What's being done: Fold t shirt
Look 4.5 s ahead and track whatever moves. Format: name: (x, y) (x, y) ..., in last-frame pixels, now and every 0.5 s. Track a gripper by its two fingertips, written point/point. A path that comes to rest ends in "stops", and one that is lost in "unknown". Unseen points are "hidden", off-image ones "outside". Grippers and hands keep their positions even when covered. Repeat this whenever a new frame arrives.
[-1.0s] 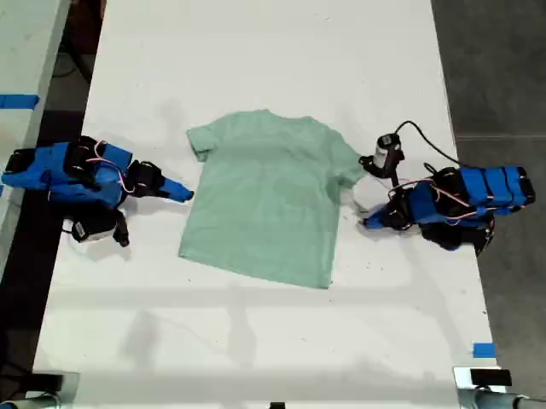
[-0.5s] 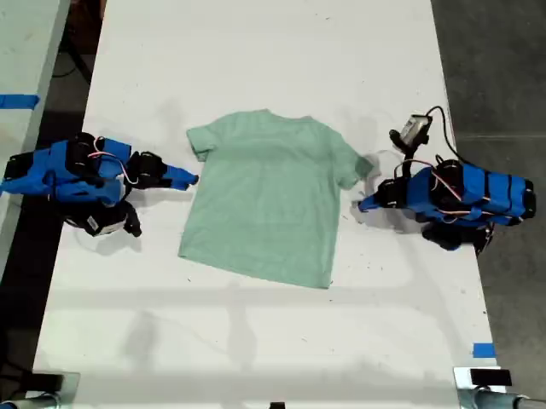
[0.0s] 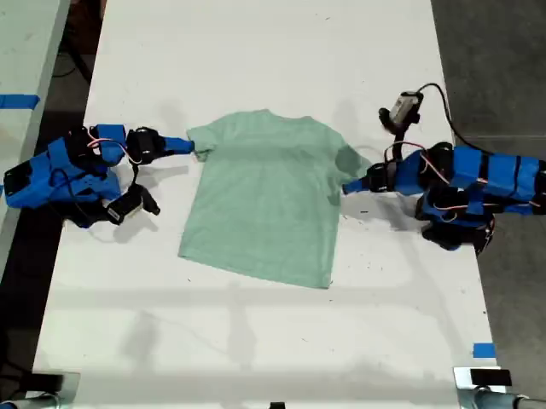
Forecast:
robot's right gripper: (356, 186)/(348, 186) (370, 155)/(353, 153) (368, 158)/(366, 158) (313, 141)/(311, 141) (309, 128)/(294, 131) (367, 175)/(366, 175) (375, 186)/(373, 186) stops

